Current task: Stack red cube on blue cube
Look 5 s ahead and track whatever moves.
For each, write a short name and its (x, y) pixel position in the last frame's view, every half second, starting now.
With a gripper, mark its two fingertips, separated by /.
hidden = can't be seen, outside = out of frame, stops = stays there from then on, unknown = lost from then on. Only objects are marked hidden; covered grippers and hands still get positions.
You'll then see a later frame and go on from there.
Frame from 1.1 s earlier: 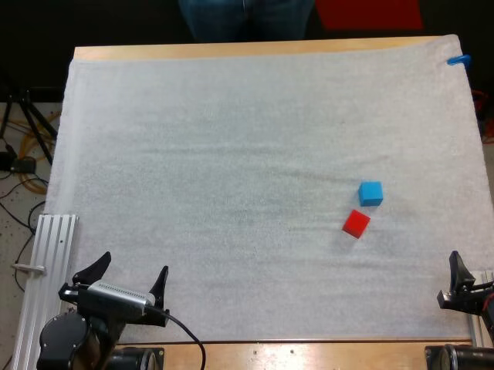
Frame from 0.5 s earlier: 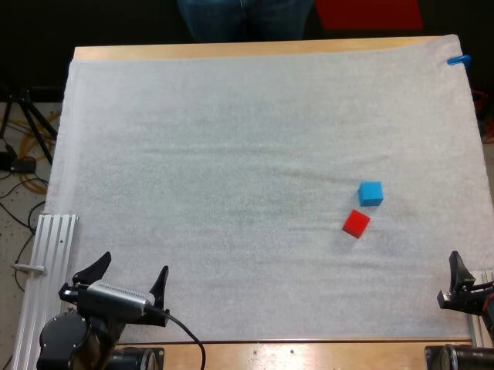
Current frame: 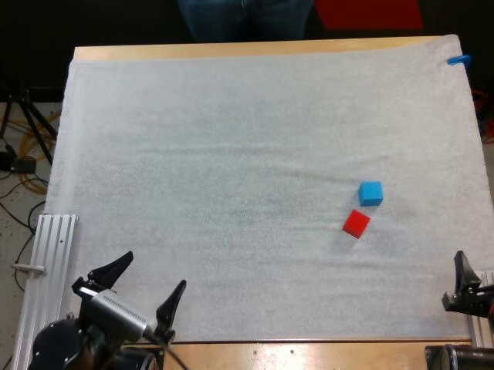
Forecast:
red cube: (356, 224) (356, 224) (356, 224) (356, 224) (356, 224) (356, 224) (356, 222) (357, 211) (367, 187) (370, 188) (372, 189)
robot's left gripper: (160, 287)/(148, 255) (184, 284)/(185, 246) (193, 286)/(200, 248) stops
robot's right gripper: (486, 270)/(490, 243) (474, 256)/(475, 224) (443, 249)/(432, 216) (398, 236)/(370, 209) (380, 229)/(351, 205) (368, 230)/(341, 209) (366, 235)/(345, 220) (363, 216)/(346, 202) (393, 191)/(377, 174) (390, 199)/(375, 183) (385, 198)/(371, 181)

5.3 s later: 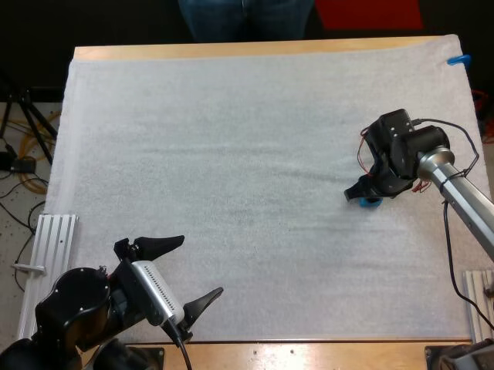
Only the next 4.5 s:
robot's left gripper: (194, 284)/(200, 246) (194, 284)/(200, 246) (192, 282)/(198, 244) (155, 240)/(151, 203) (113, 227)/(92, 189) (111, 239)/(88, 202) (112, 274)/(87, 250) (130, 292)/(111, 261) (141, 277)/(125, 244) (142, 275)/(127, 243)
robot's right gripper: (386, 198)/(370, 180) (388, 196)/(370, 174) (404, 185)/(386, 159) (451, 166)/(441, 136) outside outside outside outside (490, 264)/outside (487, 265)/(492, 242)

